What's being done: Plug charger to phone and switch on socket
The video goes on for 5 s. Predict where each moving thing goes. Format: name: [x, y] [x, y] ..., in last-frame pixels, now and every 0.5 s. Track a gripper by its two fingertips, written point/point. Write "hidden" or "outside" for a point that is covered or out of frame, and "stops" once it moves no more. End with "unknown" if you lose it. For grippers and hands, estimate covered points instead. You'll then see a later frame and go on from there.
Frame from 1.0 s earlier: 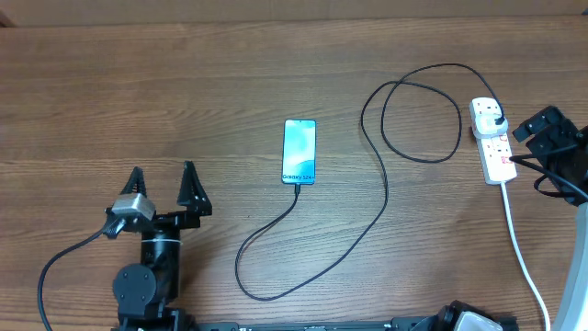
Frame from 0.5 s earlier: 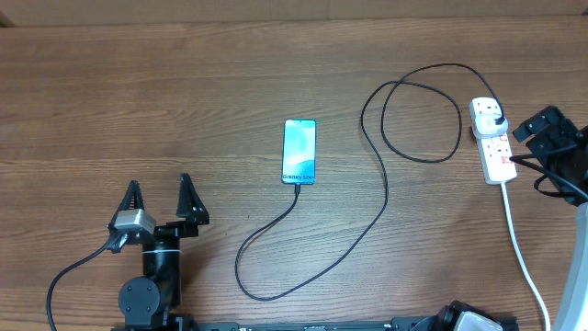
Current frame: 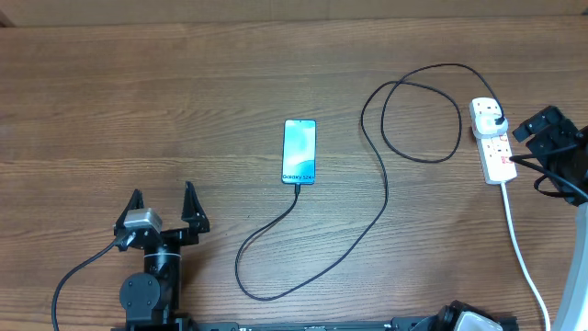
robot's left gripper: [141, 192]/[188, 184] [147, 196]/[196, 193] stops
robot's right gripper: [525, 127]/[561, 169] [525, 127]/[561, 169] [525, 127]/[561, 169] [525, 127]/[561, 169] [525, 127]/[561, 169] [525, 127]/[561, 169] [530, 112]/[565, 154] [490, 107]/[526, 137] [460, 133]/[497, 148] [457, 156]/[494, 167] [453, 165]/[489, 175]

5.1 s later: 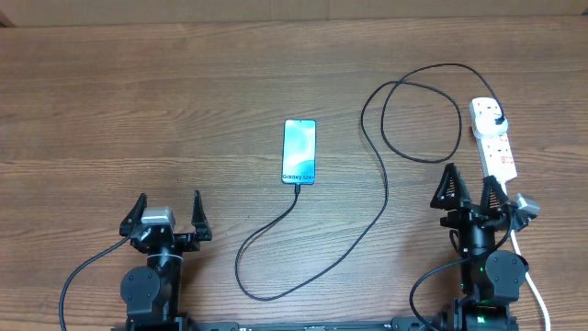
robot's right gripper: [451, 166]/[486, 178] [447, 175]/[483, 187] [446, 179]/[485, 189] [426, 184]/[472, 184] [417, 187]/[465, 182] [408, 191]/[456, 181] stops

